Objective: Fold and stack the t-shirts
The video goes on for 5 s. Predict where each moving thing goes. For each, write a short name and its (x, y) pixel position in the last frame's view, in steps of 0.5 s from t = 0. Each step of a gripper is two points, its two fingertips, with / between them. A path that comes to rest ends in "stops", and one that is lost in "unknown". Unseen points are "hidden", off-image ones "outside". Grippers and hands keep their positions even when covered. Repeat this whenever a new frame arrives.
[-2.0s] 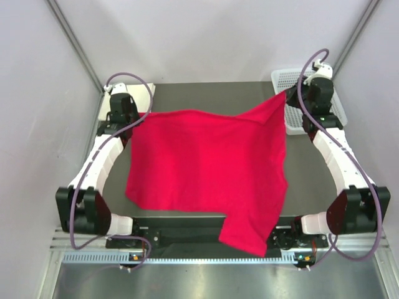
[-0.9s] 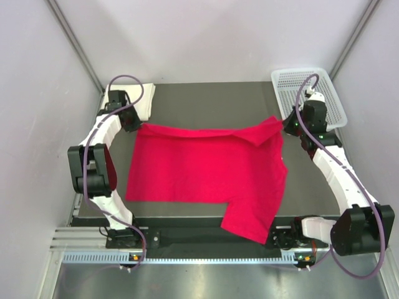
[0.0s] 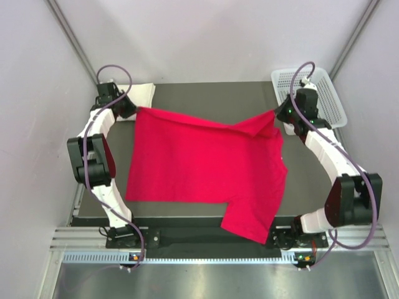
red t-shirt: (211, 166) (211, 156) (225, 95) (215, 115) (215, 152) (209, 167) (208, 165) (207, 167) (207, 168) (207, 168) (207, 159)
robot's left gripper: (139, 110)/(139, 110) (138, 97)/(138, 97) (95, 40)/(95, 40) (25, 58)/(25, 58) (105, 56)/(105, 56) (125, 121)/(125, 121) (139, 124)/(139, 124) (136, 132)/(136, 132) (138, 139)/(138, 139) (138, 130)/(138, 130) (134, 114)/(134, 114)
robot's right gripper: (275, 111)/(275, 111) (280, 88)/(280, 88) (344, 47)/(344, 47) outside (359, 39)/(359, 39) (283, 92)/(283, 92) (274, 101)/(274, 101) (277, 119)/(277, 119) (275, 126)/(275, 126) (272, 118)/(272, 118) (269, 90)/(269, 90)

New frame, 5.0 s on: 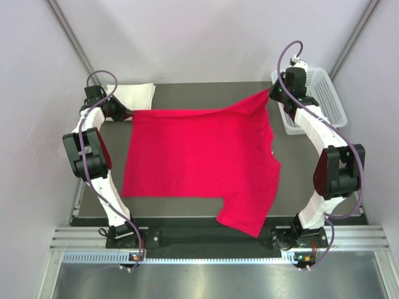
red t-shirt: (207, 159) (207, 164) (207, 165) (207, 166) (207, 166) (207, 166) (207, 166) (207, 166) (207, 166) (199, 162) (199, 163)
robot's left gripper: (134, 114)/(134, 114) (136, 129)/(136, 129) (134, 134)/(134, 134) (134, 138)/(134, 138) (132, 136)/(132, 136) (126, 139)/(129, 136) (128, 127)/(134, 122) (134, 129)/(139, 125) (135, 128)/(135, 128) (120, 130)/(120, 130) (113, 134)/(117, 131)
robot's right gripper: (269, 90)/(269, 90) (271, 112)/(271, 112) (270, 122)/(270, 122) (270, 124)/(270, 124) (270, 124)/(270, 124) (270, 131)/(279, 133) (256, 118)/(271, 117) (254, 121)/(267, 120) (259, 121)/(259, 121) (252, 110)/(254, 110) (254, 119)/(261, 119)

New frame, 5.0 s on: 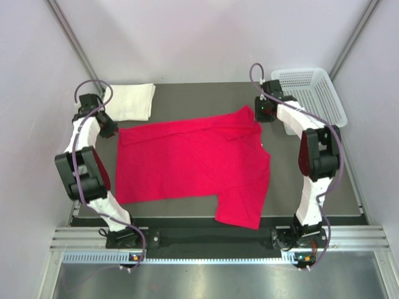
red t-shirt: (199, 163) (199, 163) (199, 163) (199, 163) (199, 163) (199, 163) (199, 163) (198, 162) (198, 159) (198, 154) (198, 156)
robot's left gripper: (115, 134)/(117, 132) (134, 148)/(135, 147) (135, 147)/(136, 146) (133, 145)/(134, 142) (133, 146)/(134, 142) (122, 146)/(125, 140) (123, 146)/(124, 143) (118, 135)/(118, 135) (114, 114)/(114, 114) stops
robot's right gripper: (256, 121)/(261, 121) (255, 129)/(262, 130) (251, 130)/(258, 130) (252, 135)/(257, 135) (254, 133)/(254, 133) (254, 130)/(254, 130) (253, 130)/(253, 130) (248, 122)/(248, 122) (238, 95)/(238, 95) (243, 79)/(243, 79) (244, 94)/(244, 94)

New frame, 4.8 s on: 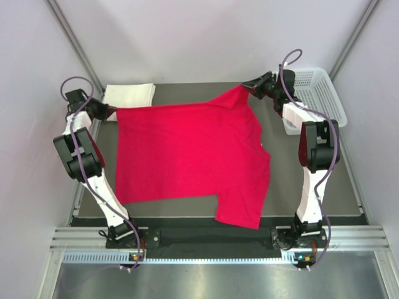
red t-shirt: (198, 153) (198, 161) stops
robot's left gripper: (116, 109)/(116, 109) (120, 125)/(120, 125) (122, 133)/(122, 133) (120, 137)/(120, 137) (120, 139)/(120, 139) (119, 140)/(119, 140) (121, 146)/(121, 146) (112, 137)/(114, 134) (132, 137)/(134, 134) (131, 138)/(133, 135) (129, 138)/(131, 135)
robot's right gripper: (242, 84)/(242, 84) (248, 104)/(248, 104) (250, 117)/(250, 117) (251, 120)/(251, 120) (250, 124)/(250, 124) (251, 130)/(251, 130) (252, 138)/(253, 140) (250, 108)/(262, 111) (248, 121)/(258, 123) (253, 122)/(253, 122) (255, 118)/(260, 119)

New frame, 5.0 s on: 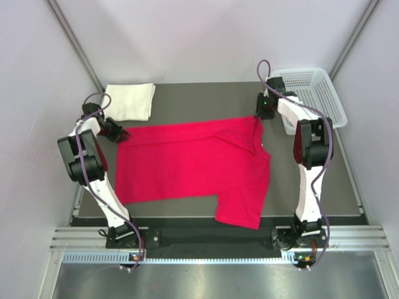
robot's left gripper: (129, 138)/(131, 134) (138, 145)/(141, 141) (133, 154)/(138, 148) (126, 151)/(129, 146) (122, 147)/(125, 143) (122, 145)/(122, 145) (121, 143)/(121, 143) (121, 141)/(121, 141) (121, 142)/(121, 142) (121, 143)/(121, 143) (121, 149)/(121, 149)
robot's right gripper: (255, 117)/(261, 119) (240, 135)/(250, 135) (238, 147)/(249, 147) (252, 147)/(262, 149) (248, 148)/(259, 151) (248, 148)/(258, 151) (249, 149)/(257, 152) (251, 150)/(251, 150) (254, 142)/(254, 142) (255, 146)/(255, 146) (256, 149)/(256, 149)

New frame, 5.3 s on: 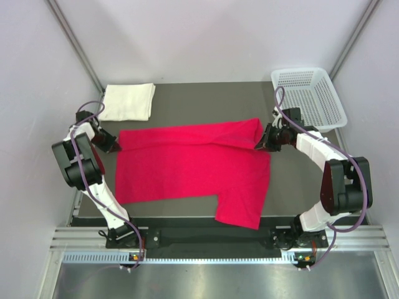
robot's left gripper: (121, 149)/(121, 149) (121, 150)/(121, 150) (122, 150)/(123, 149) (127, 150)/(131, 145) (159, 160)/(162, 156) (157, 161)/(161, 158) (157, 162)/(161, 159) (158, 162)/(162, 159) (160, 163)/(163, 160) (168, 168)/(173, 163) (213, 162)/(220, 159)
robot's right gripper: (255, 149)/(255, 149) (256, 149)/(256, 149) (247, 122)/(247, 122) (246, 124)/(252, 127) (235, 141)/(239, 143) (232, 139)/(236, 141) (231, 138)/(232, 139) (231, 140)/(231, 140) (229, 155)/(229, 155) (237, 147)/(243, 151) (252, 141)/(258, 144)

